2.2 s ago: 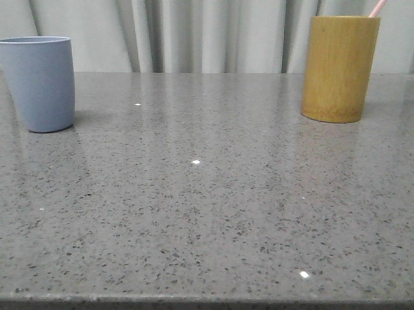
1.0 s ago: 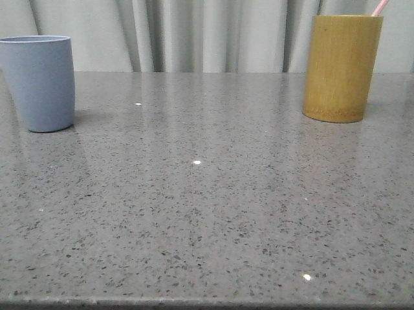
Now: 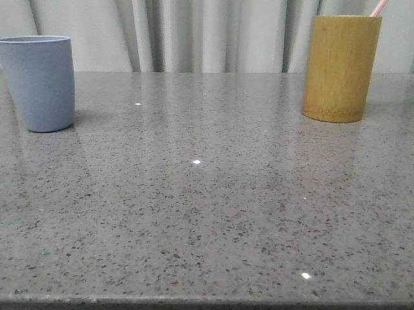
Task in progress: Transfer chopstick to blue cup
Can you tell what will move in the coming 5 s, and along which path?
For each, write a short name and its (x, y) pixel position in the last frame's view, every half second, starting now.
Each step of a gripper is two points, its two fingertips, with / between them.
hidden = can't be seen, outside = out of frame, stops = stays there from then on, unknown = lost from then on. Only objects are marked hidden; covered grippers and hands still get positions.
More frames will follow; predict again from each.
blue cup: (40, 84) (40, 84) (40, 84) (40, 84) (40, 84) (38, 84) (75, 46) (165, 48) (185, 75) (184, 79) (184, 84)
black gripper: outside outside outside outside (1, 28)/(20, 26) (4, 55)/(19, 52) (32, 28)/(45, 20) (128, 22)/(141, 18) (153, 47)/(166, 45) (152, 49)/(167, 48) (152, 51)/(168, 50)

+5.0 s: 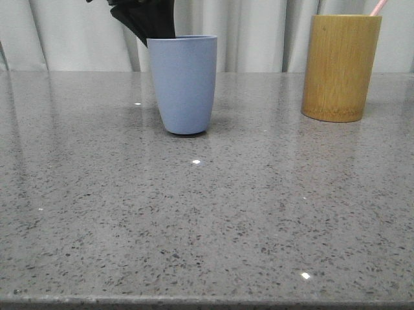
pink chopstick: (360, 37) (360, 37) (360, 37) (360, 37) (360, 37) (360, 37) (360, 37) (360, 37) (360, 37) (367, 34) hidden
bamboo holder: (340, 68) (340, 68) (340, 68) (340, 68) (340, 68) (340, 68) (340, 68) (340, 68) (340, 68) (351, 68) (357, 67)
black gripper: (152, 51)/(168, 50) (148, 50)/(173, 49) (144, 45)/(179, 44) outside outside outside outside outside outside outside outside

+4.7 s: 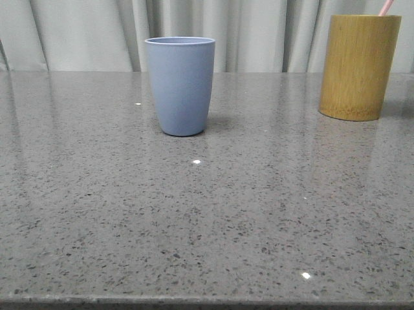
pink chopstick: (373, 32) hidden hidden hidden (196, 36) (194, 44) (193, 49) stops

